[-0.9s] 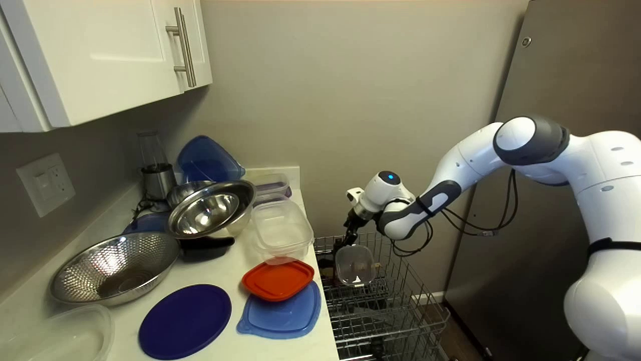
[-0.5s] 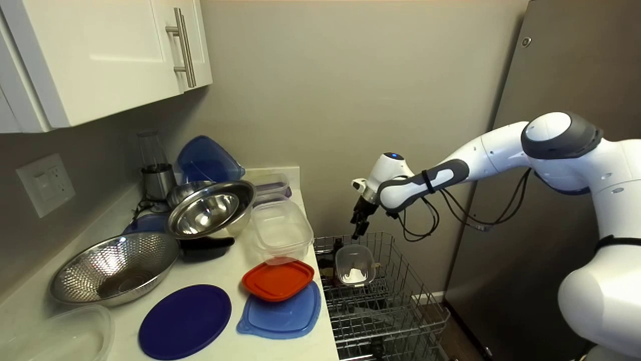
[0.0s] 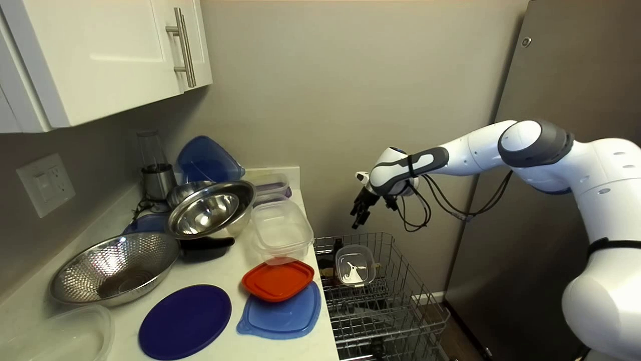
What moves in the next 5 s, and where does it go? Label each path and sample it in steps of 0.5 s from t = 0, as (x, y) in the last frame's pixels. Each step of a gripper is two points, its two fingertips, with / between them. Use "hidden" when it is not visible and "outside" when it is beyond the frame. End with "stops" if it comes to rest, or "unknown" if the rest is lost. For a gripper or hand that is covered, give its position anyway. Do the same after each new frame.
gripper: (352, 215)/(354, 228) (351, 222)/(354, 233) (350, 232)/(353, 242) (349, 240)/(352, 251) (344, 246)/(348, 257) (349, 247)/(353, 258) (348, 245)/(352, 255) (349, 230)/(354, 241) (355, 234)/(360, 245) (357, 239)/(362, 250) (359, 246)/(364, 256)

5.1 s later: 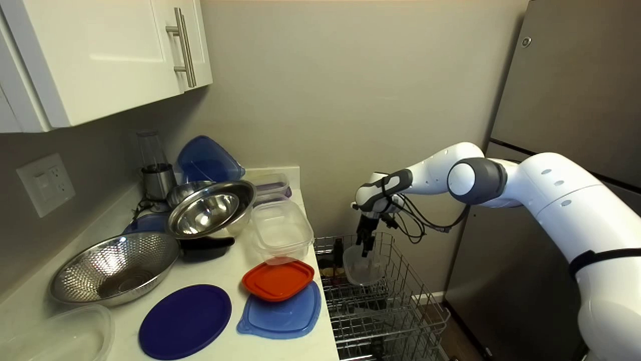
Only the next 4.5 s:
clear plastic container: (363, 265) (362, 266) (362, 267) (363, 270) (363, 277) (363, 282) (359, 311) stops
gripper: (359, 246)/(364, 256) (359, 246)/(364, 256) (360, 248)/(367, 257) (363, 261)/(370, 269) (360, 276)/(366, 283) (360, 280)/(368, 287) (365, 295)/(380, 293) (365, 280)/(380, 278) (365, 257)/(379, 259) (359, 244)/(371, 250)

